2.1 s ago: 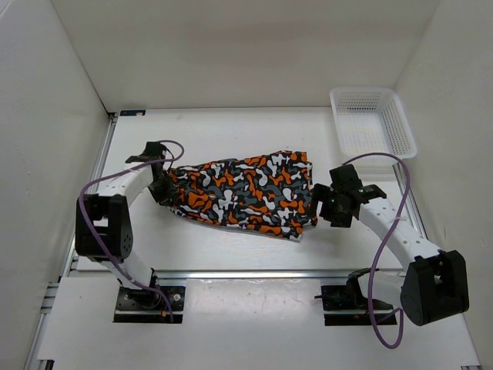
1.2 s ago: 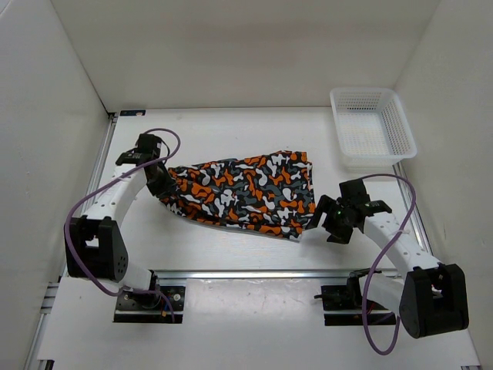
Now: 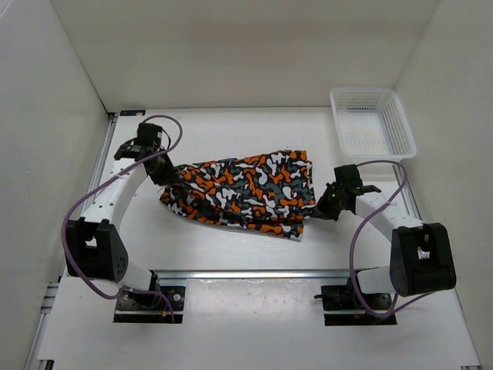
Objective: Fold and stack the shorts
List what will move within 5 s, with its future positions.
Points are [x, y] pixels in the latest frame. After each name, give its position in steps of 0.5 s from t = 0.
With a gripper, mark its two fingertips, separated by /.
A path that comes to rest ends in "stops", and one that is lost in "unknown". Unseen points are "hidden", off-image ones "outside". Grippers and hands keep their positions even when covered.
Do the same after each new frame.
orange camouflage shorts: [243, 193] [237, 193] [236, 197] [237, 200] [239, 203] [239, 203] [238, 203] [229, 202] stops
robot's left gripper: [174, 181]/[177, 180] [161, 162]/[164, 160] [157, 193]/[160, 191] [155, 199]/[159, 197] [162, 205]/[169, 201] [164, 203]/[169, 201] [163, 192]/[163, 192] [152, 176]/[152, 176] [144, 200]/[155, 193] [156, 181]/[156, 181] [161, 196]/[161, 196]
robot's right gripper: [311, 214]/[311, 214] [296, 191]/[296, 191] [301, 234]/[301, 234] [287, 228]/[287, 228] [288, 234]/[288, 234] [288, 234]/[288, 234] [292, 235]/[292, 235] [282, 226]/[282, 226] [273, 257]/[294, 246] [267, 237]/[267, 237] [266, 238]/[266, 238]

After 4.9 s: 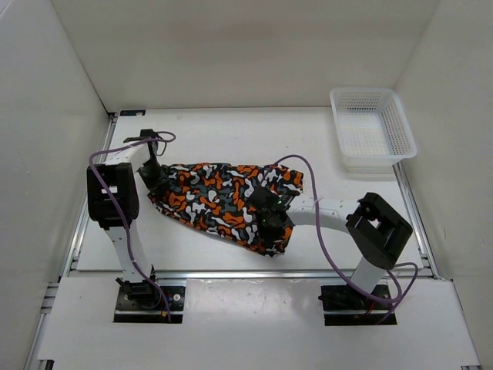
orange camouflage shorts: [230, 205] [234, 192] [234, 192] [232, 191] [218, 188] [226, 186] [235, 186] [241, 189] [245, 192] [246, 196] [249, 199]
robot's left gripper: [161, 196]/[161, 196] [154, 209]/[165, 202] [149, 222]/[166, 206] [155, 212]/[162, 204] [143, 174]/[144, 173] [188, 154]/[189, 154] [237, 174]/[238, 175] [249, 176]/[250, 176] [250, 187]/[251, 187] [256, 185]/[258, 186] [268, 197]/[269, 198]
robot's right gripper: [264, 242]/[264, 242] [285, 216]/[287, 217] [280, 190]/[299, 191] [287, 190]/[307, 191] [296, 189]/[317, 190] [298, 193]/[319, 195] [305, 198]/[326, 201] [311, 205]/[332, 209] [292, 213]/[301, 216] [279, 201]/[279, 201] [278, 200]/[278, 200]

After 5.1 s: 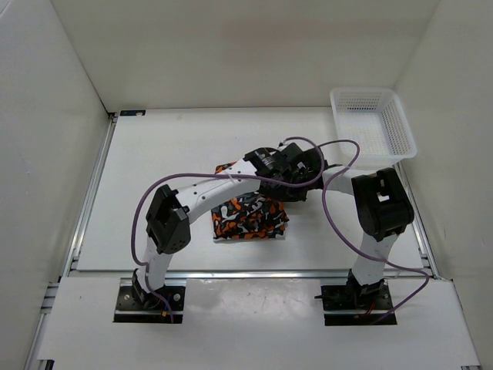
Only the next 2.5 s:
robot's left gripper: [264, 192]/[276, 197] [235, 168]/[244, 168] [229, 208]/[229, 208] [230, 191]/[230, 191] [231, 192]/[231, 192] [209, 142]/[228, 139]
robot's right gripper: [278, 200]/[278, 200] [287, 203]/[296, 207] [275, 197]/[276, 197] [276, 200]/[276, 200] [270, 185]/[270, 185] [297, 143]/[324, 149]

